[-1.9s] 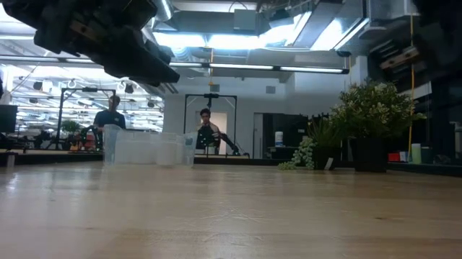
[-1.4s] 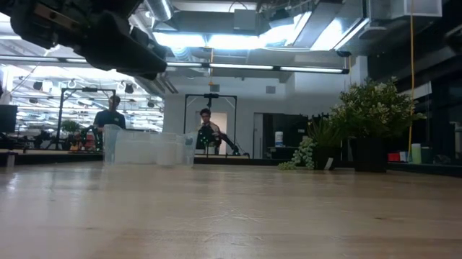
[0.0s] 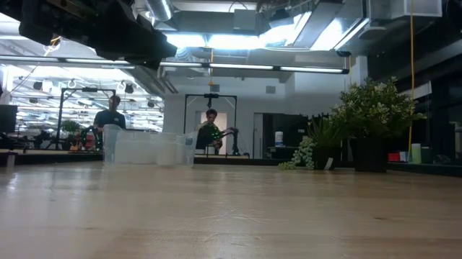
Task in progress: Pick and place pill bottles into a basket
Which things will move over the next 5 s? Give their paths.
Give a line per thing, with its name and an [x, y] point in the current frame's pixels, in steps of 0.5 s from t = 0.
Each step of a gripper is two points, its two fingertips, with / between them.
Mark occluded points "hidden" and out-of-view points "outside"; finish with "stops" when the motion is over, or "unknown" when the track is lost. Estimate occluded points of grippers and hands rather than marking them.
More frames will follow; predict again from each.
robot's left gripper: [174, 51]/[174, 51] [175, 52]/[175, 52] [179, 56]/[179, 56] [179, 56]/[179, 56] [179, 56]/[179, 56] [179, 56]/[179, 56] [179, 56]/[179, 56] [179, 56]/[179, 56] [179, 56]/[179, 56] [180, 56]/[179, 56] [186, 68]/[186, 68]

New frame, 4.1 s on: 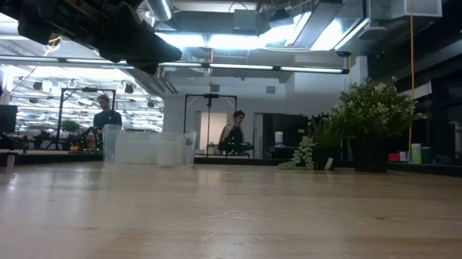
white pill bottle: hidden hidden [456, 68] [378, 71] [300, 74] [288, 82] [269, 78] [249, 73] [229, 69] [227, 69] [224, 66]
robot's left gripper: [179, 56]/[179, 56] [180, 57]/[180, 56] [186, 72]/[186, 72] [191, 80]/[191, 78] [192, 83]/[194, 82] [193, 80]/[197, 77] [219, 68]/[223, 60] [229, 64]/[234, 56] [232, 58]/[236, 48] [233, 57]/[235, 50] [233, 57]/[235, 52]
robot's right gripper: outside outside outside [344, 93]/[324, 102] [303, 87]/[292, 94] [290, 103]/[282, 106] [271, 99]/[264, 102] [244, 89]/[239, 92] [225, 84]/[221, 87] stops

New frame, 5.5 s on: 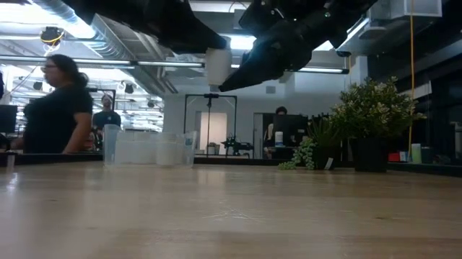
white pill bottle: [218, 61] [191, 73] [163, 84] [157, 97] [151, 111] [145, 124] [148, 133] [150, 142] [150, 147] stops
robot's left gripper: [225, 50]/[225, 46] [196, 60]/[197, 59] [170, 73]/[172, 72] [162, 92]/[166, 90] [158, 101]/[163, 100] [149, 112]/[154, 111] [149, 119]/[154, 119] [154, 127]/[159, 127] [156, 134]/[161, 134] [155, 133]/[162, 134] [160, 126]/[166, 126]
robot's right gripper: [229, 85]/[224, 88] [265, 80]/[258, 84] [291, 87]/[291, 87] [304, 90]/[303, 90] [304, 90]/[304, 90] [304, 90]/[304, 90] [301, 84]/[300, 84] stops

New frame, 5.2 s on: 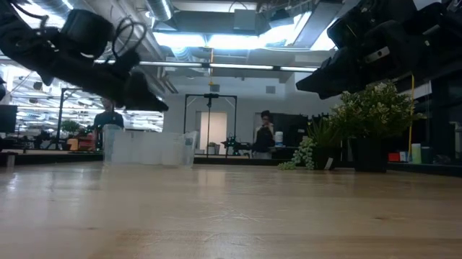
robot's left gripper: [163, 112]/[168, 111] [155, 99]/[155, 97] [110, 92]/[110, 92] [53, 89]/[53, 89] [12, 84]/[12, 84] outside [7, 72]/outside [25, 73]/outside outside outside outside
robot's right gripper: [301, 85]/[301, 85] [301, 85]/[301, 85] [295, 67]/[295, 67] stops

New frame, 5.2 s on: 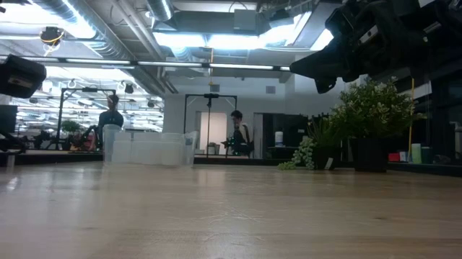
white pill bottle: hidden hidden hidden hidden [38, 108] [85, 96] [132, 89] [137, 99] [136, 109] [134, 127] [132, 138]
robot's left gripper: outside outside outside outside [21, 99]/outside [97, 85]/[88, 79] [132, 84]/[134, 80] [136, 92]/[141, 92] [136, 101]/[142, 101] [132, 118]/[138, 120] [133, 123]/[139, 124]
robot's right gripper: [294, 67]/[293, 68] [294, 68]/[293, 68] [294, 68]/[294, 68] [294, 70]/[294, 70] [294, 70]/[294, 70] [294, 69]/[294, 70] [295, 74]/[295, 75] [298, 84]/[298, 84] [295, 70]/[294, 70] stops

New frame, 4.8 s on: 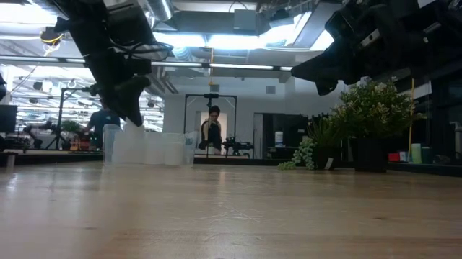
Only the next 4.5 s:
white pill bottle: [133, 135] [131, 143] [131, 147] stops
robot's left gripper: [133, 123]/[139, 125] [132, 129]/[137, 132] [132, 134]/[139, 137] [137, 134]/[144, 137] [138, 133]/[143, 136] [137, 133]/[144, 136] [147, 105]/[154, 106] [137, 71]/[138, 70] [125, 68]/[125, 68] [119, 71]/[119, 71]
robot's right gripper: [295, 71]/[295, 71] [295, 71]/[295, 72] [295, 72]/[295, 72] [295, 72]/[295, 72] [295, 73]/[295, 73] [296, 76]/[296, 76] [297, 78]/[297, 78] [301, 63]/[301, 63] [334, 32]/[334, 32] [358, 24]/[357, 24]

